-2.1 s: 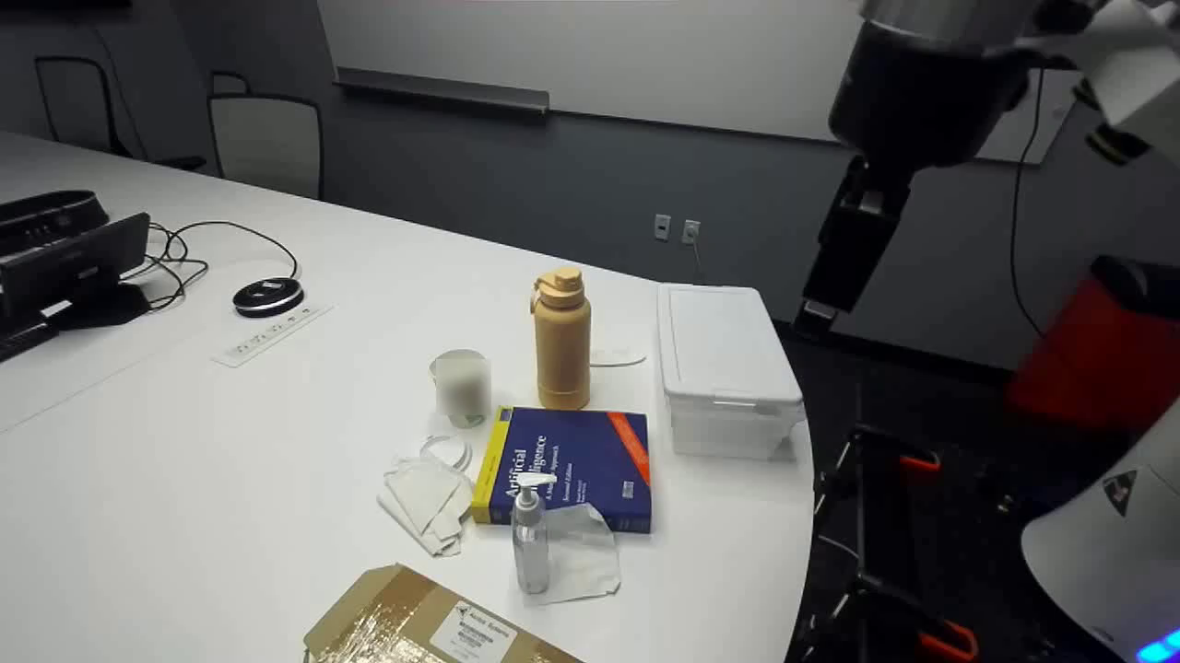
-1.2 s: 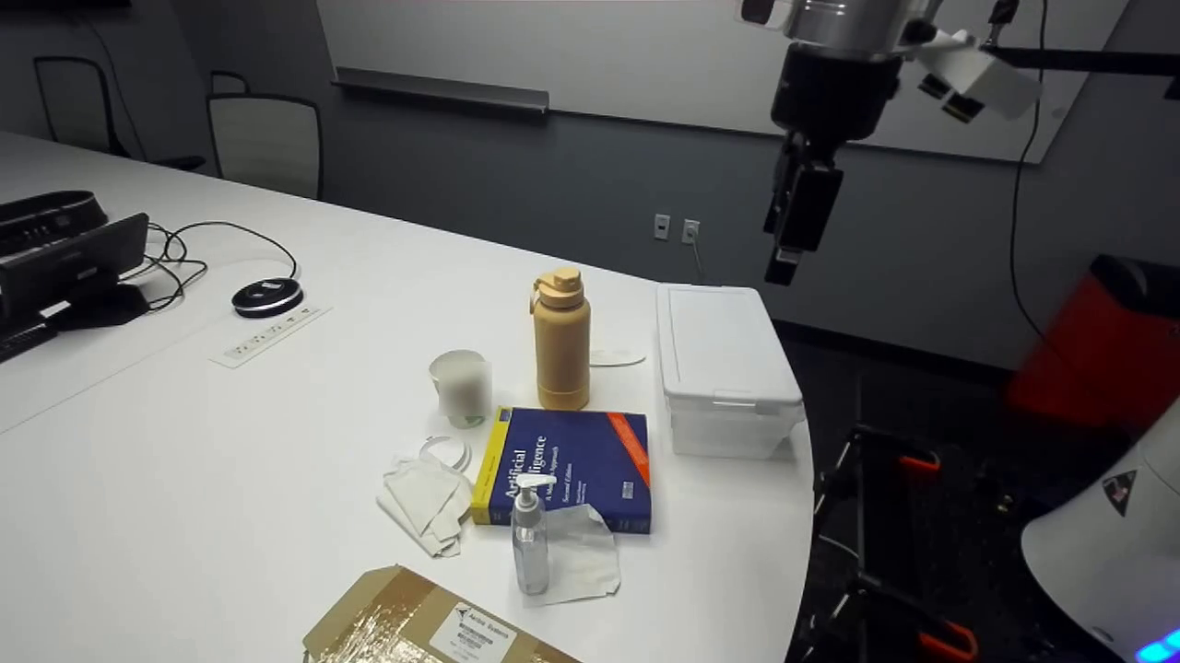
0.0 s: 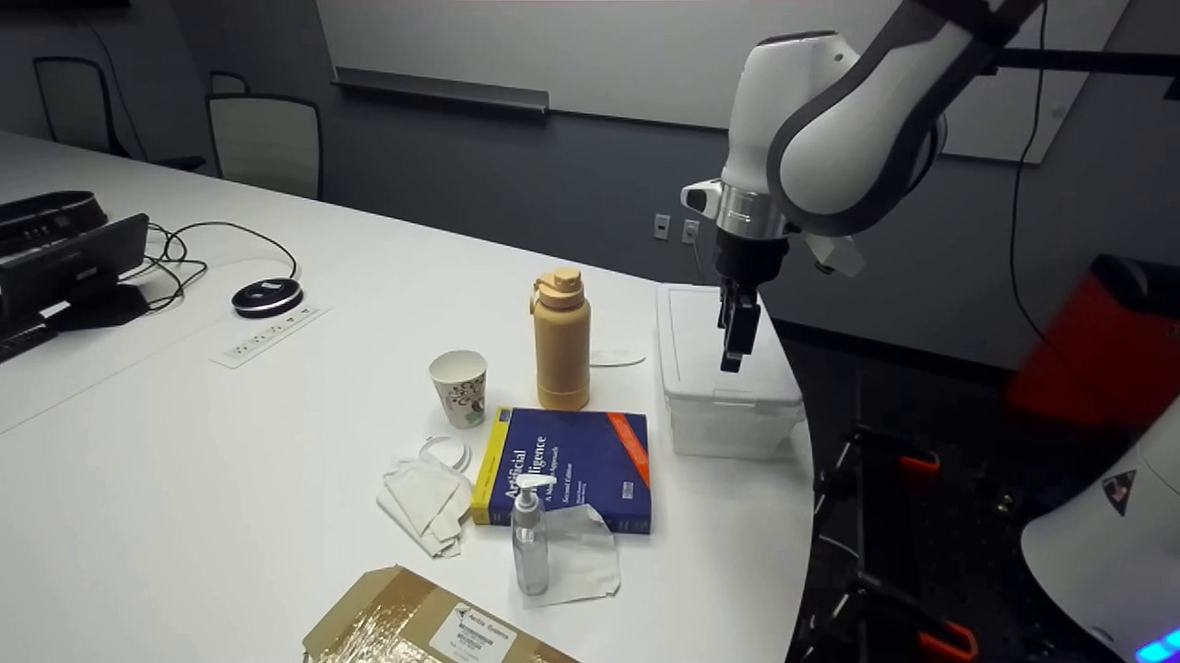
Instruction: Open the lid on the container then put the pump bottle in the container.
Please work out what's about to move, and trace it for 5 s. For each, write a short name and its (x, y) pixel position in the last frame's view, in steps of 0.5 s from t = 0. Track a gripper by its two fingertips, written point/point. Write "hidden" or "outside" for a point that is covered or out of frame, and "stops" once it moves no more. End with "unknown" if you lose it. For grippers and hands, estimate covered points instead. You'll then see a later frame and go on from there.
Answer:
gripper: (724, 327)/(728, 367) (725, 330)/(729, 370) (731, 339)/(732, 380) (727, 349)/(725, 391) (713, 359)/(709, 403) (712, 366)/(707, 413) (712, 360)/(706, 409) (717, 356)/(709, 404) (716, 351)/(709, 400) (715, 349)/(708, 398) (724, 341)/(717, 389)

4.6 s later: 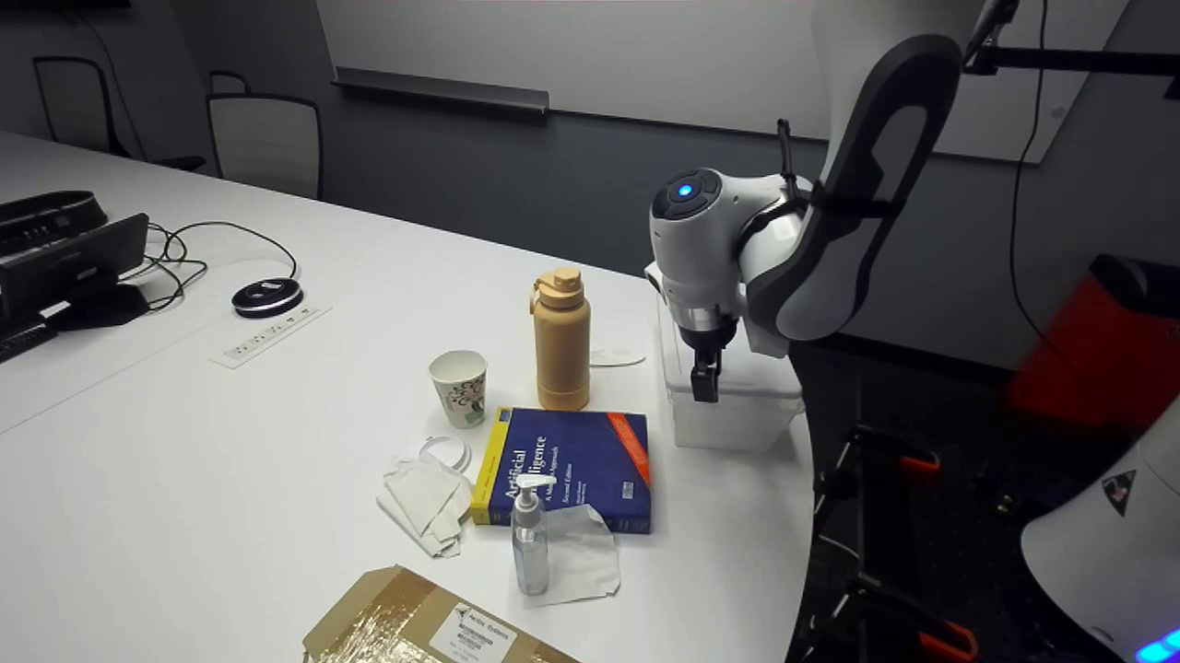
white container lid: (723, 335) (720, 329) (718, 323) (716, 314) (715, 304) stops
clear plastic container: (726, 374) (727, 372) (728, 369) (727, 365) (721, 355) (717, 349) stops
gripper: (716, 349)/(709, 397) (725, 340)/(718, 388) (732, 336)/(725, 383) (739, 319)/(730, 365) (738, 304)/(730, 350) (736, 291)/(727, 336) (736, 285)/(727, 329) (726, 288)/(718, 333) (700, 305)/(693, 347) (674, 325)/(669, 362) (652, 348)/(654, 382)

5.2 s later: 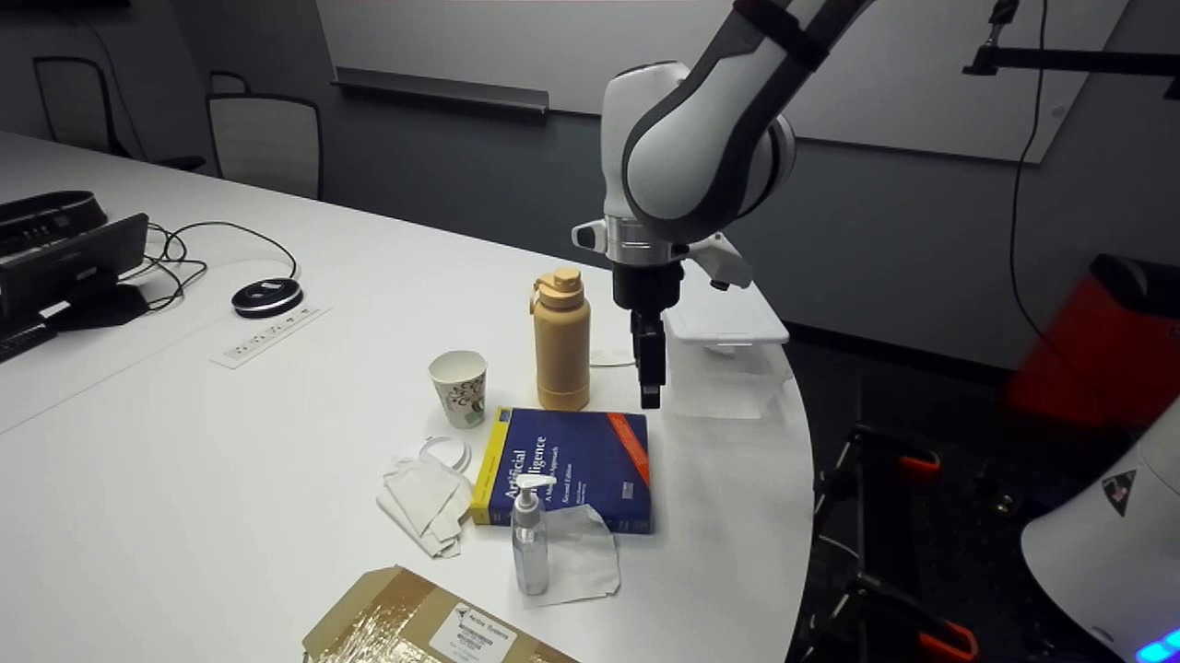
clear pump bottle: (531, 540) (531, 540) (531, 540) (531, 540) (531, 540) (531, 541) (531, 537) (537, 511) (564, 444) (616, 363) (675, 317)
gripper: (642, 367)/(649, 404) (615, 420)/(635, 468) (587, 446)/(610, 500) (548, 455)/(572, 511) (520, 467)/(542, 520) (517, 492)/(526, 513) (517, 494)/(522, 507) (522, 464)/(526, 476) (562, 393)/(563, 403) (621, 304)/(620, 312) (688, 267)/(684, 274)

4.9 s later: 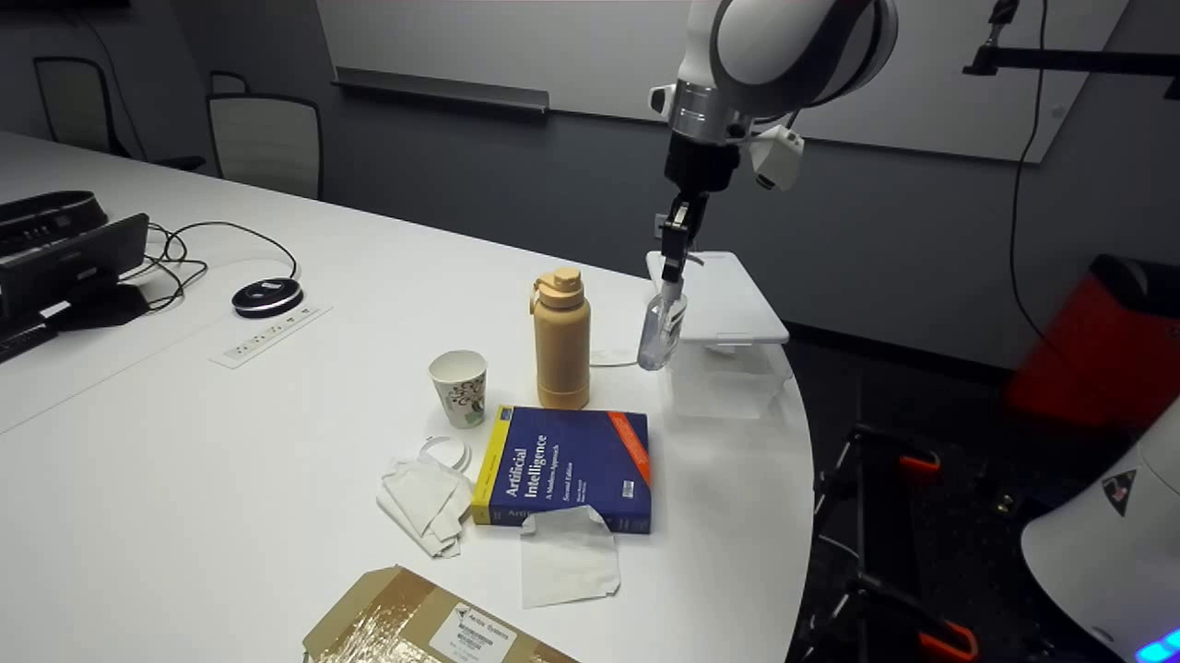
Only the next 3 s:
clear pump bottle: (664, 319) (706, 314) (733, 314) (728, 327) (715, 346) (702, 360) (693, 368)
gripper: (673, 271)/(669, 278) (722, 266)/(715, 271) (750, 273)/(742, 277) (743, 289)/(735, 293) (724, 316)/(715, 319) (707, 332)/(697, 336) (708, 323)/(678, 337)

